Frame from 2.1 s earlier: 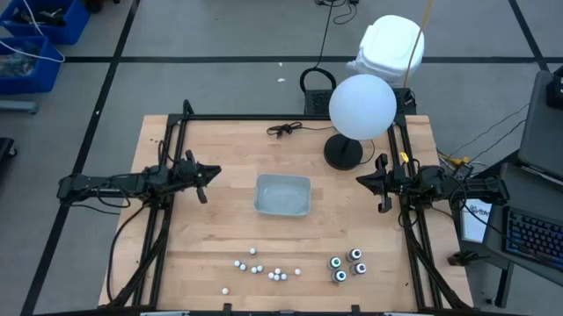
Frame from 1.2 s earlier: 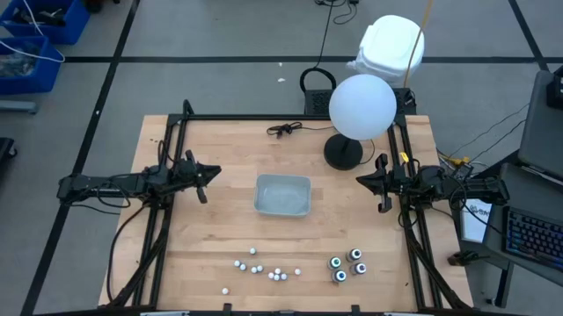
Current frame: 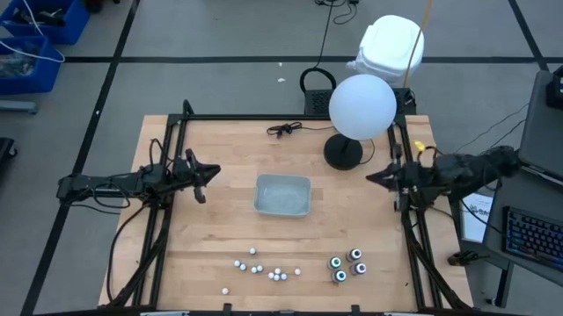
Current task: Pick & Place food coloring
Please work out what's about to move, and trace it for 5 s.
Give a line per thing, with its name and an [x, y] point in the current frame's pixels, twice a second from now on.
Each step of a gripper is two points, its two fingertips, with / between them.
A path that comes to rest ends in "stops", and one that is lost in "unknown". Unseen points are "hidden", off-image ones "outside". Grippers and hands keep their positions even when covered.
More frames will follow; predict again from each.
small food coloring bottle: [358, 269] [358, 269] [358, 269] [358, 269] [358, 269] [358, 269] [358, 269] [358, 269] [359, 271] [355, 254] [329, 213]
robot's right gripper: [365, 178]/[365, 178] [369, 223]/[369, 223] [376, 250]/[376, 249] [373, 271]/[371, 257] [371, 272]/[367, 258] [366, 274]/[362, 260] [361, 279]/[358, 265] [358, 276]/[355, 263] [358, 277]/[356, 269] [365, 265]/[362, 256] [325, 208]/[325, 200]

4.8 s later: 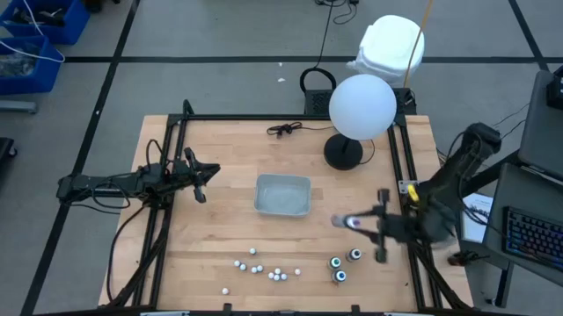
small food coloring bottle: [345, 221] [304, 200] [273, 184] [265, 181] stops
robot's right gripper: [347, 223]/[347, 214] [298, 192]/[299, 184] [265, 182]/[267, 174] [259, 179]/[261, 173] [260, 181]/[262, 175] [261, 183]/[262, 177] [259, 184]/[260, 178] [259, 185]/[260, 176] [258, 186]/[261, 172] [287, 188]/[289, 170] [363, 214]/[363, 213]

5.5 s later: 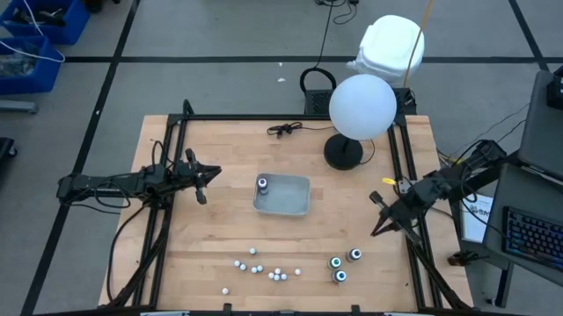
small food coloring bottle: [354, 255] [354, 255] [354, 255] [354, 255] [354, 255] [354, 255] [354, 255] [353, 255] [352, 254] [348, 236] [337, 216]
robot's right gripper: [373, 234]/[373, 234] [365, 225]/[365, 225] [360, 235]/[360, 235] [355, 261]/[354, 259] [356, 269]/[346, 255] [358, 265]/[349, 251] [356, 263]/[348, 249] [353, 262]/[346, 250] [352, 259]/[348, 253] [351, 249]/[348, 242] [341, 211]/[341, 203]

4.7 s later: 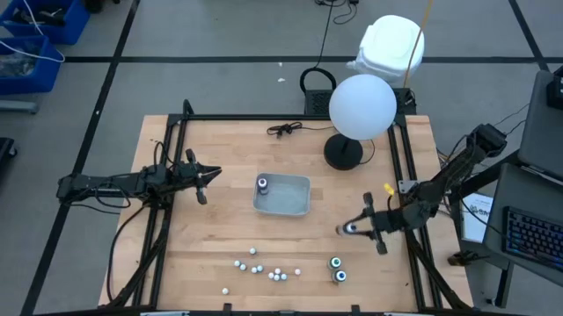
small food coloring bottle: [346, 229] [333, 210] [309, 206] [285, 206] [274, 200] [267, 197] [263, 196] stops
robot's left gripper: [222, 168]/[223, 170] [222, 168]/[223, 171] [223, 169]/[223, 171] [223, 169]/[223, 172] [223, 169]/[223, 172] [223, 169]/[223, 172] [222, 166]/[222, 169] [222, 166]/[223, 169] [224, 172]/[224, 175] [233, 184]/[233, 184] [242, 184]/[242, 184]
robot's right gripper: [347, 231]/[345, 224] [338, 208]/[338, 201] [307, 212]/[307, 204] [279, 203]/[280, 195] [262, 201]/[264, 194] [258, 194]/[261, 188] [257, 194]/[259, 188] [255, 200]/[258, 189] [263, 199]/[265, 187] [295, 197]/[295, 196] [320, 191]/[320, 191]

